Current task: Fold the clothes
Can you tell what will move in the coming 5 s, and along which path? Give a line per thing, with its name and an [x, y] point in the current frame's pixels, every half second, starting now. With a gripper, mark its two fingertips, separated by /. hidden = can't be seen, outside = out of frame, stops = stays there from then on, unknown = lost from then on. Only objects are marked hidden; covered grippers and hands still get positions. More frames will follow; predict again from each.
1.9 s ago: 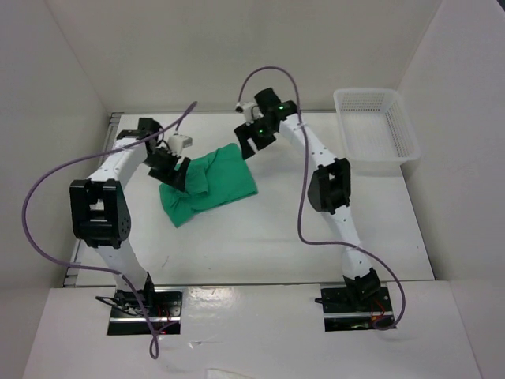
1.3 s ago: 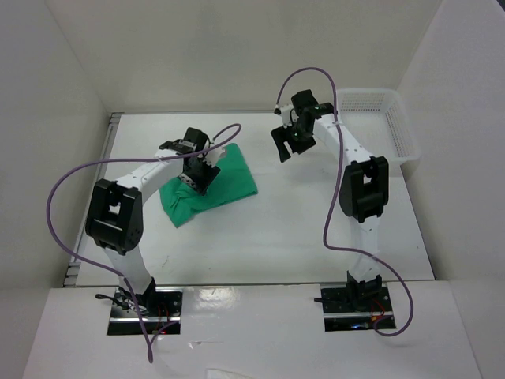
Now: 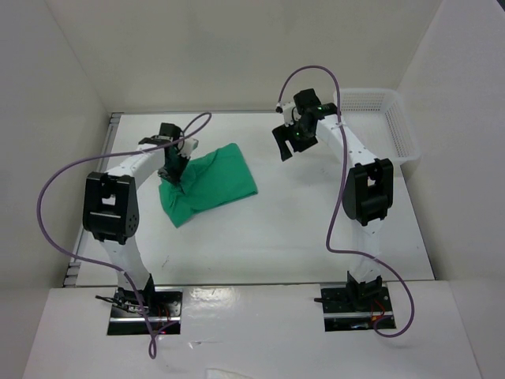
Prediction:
robot's left gripper: [177, 183]/[177, 183] [165, 170]/[165, 170] [160, 167]/[161, 167] [146, 167]/[154, 169] [150, 170]/[165, 169] [155, 176]/[166, 173] [155, 183]/[165, 178] [162, 179]/[166, 177] [156, 175]/[156, 174] [153, 175]/[153, 175] [143, 174]/[155, 168]
robot's right gripper: [283, 159]/[299, 151] [282, 157]/[298, 148] [283, 157]/[299, 149] [281, 159]/[297, 150] [279, 160]/[294, 151] [278, 161]/[294, 152] [276, 162]/[292, 153] [275, 163]/[290, 153] [274, 164]/[289, 153] [274, 164]/[289, 154] [269, 167]/[284, 155]

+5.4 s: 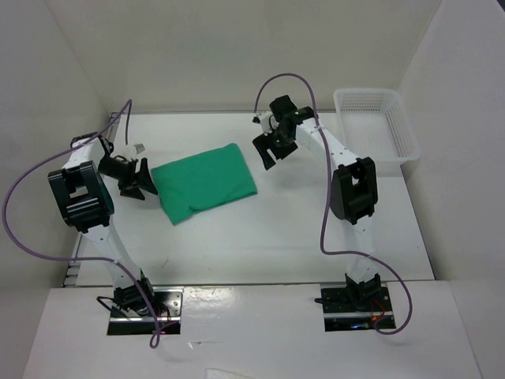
green shirt: [204, 182] [204, 182] [204, 182] [204, 182] [204, 182] [204, 182] [204, 182] [204, 182] [207, 179] [211, 175] [215, 171]
robot's left gripper: [146, 198]/[157, 193] [161, 211]/[172, 207] [167, 216]/[179, 212] [173, 217]/[176, 215] [170, 213]/[170, 213] [164, 218]/[165, 218] [154, 210]/[166, 209] [161, 191]/[175, 187] [167, 182]/[179, 180] [182, 167]/[194, 167] [186, 160]/[200, 161]
robot's right gripper: [266, 169]/[280, 159] [233, 175]/[246, 166] [230, 173]/[243, 164] [231, 173]/[244, 165] [231, 173]/[244, 165] [232, 173]/[244, 165] [232, 173]/[245, 165] [236, 169]/[250, 161] [245, 166]/[247, 165] [249, 168]/[250, 168] [257, 167]/[258, 167]

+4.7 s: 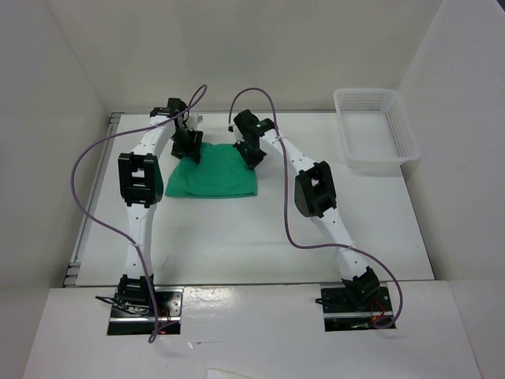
green shirt: [214, 172] [216, 171] [211, 171] [205, 170] stops
robot's left gripper: [188, 162]/[199, 163] [182, 161]/[196, 163] [167, 168]/[187, 170] [127, 138]/[150, 135] [148, 204]/[166, 199] [156, 209]/[165, 205] [160, 203]/[167, 199] [160, 200]/[163, 199] [162, 198]/[162, 198] [154, 191]/[154, 191] [154, 209]/[156, 209]
robot's right gripper: [251, 169]/[252, 168] [259, 168]/[260, 167] [264, 166]/[266, 165] [264, 165]/[266, 164] [263, 158]/[265, 156] [262, 161]/[265, 159] stops

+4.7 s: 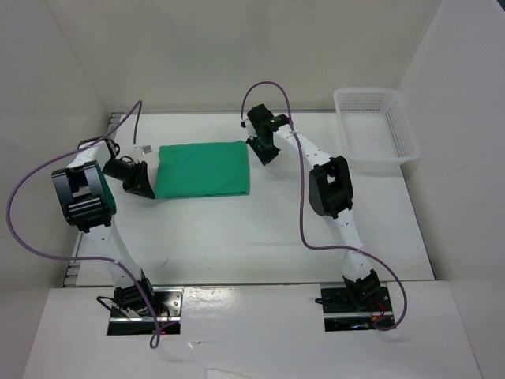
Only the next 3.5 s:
robot's left gripper: [154, 197]/[154, 197] [151, 209]/[154, 208] [110, 158]/[133, 156] [114, 194]/[136, 187] [108, 194]/[131, 187] [104, 193]/[127, 186] stops
robot's right gripper: [264, 165]/[267, 162] [263, 165]/[268, 162] [287, 148]/[310, 136] [358, 182]/[385, 183] [379, 180]/[407, 187] stops

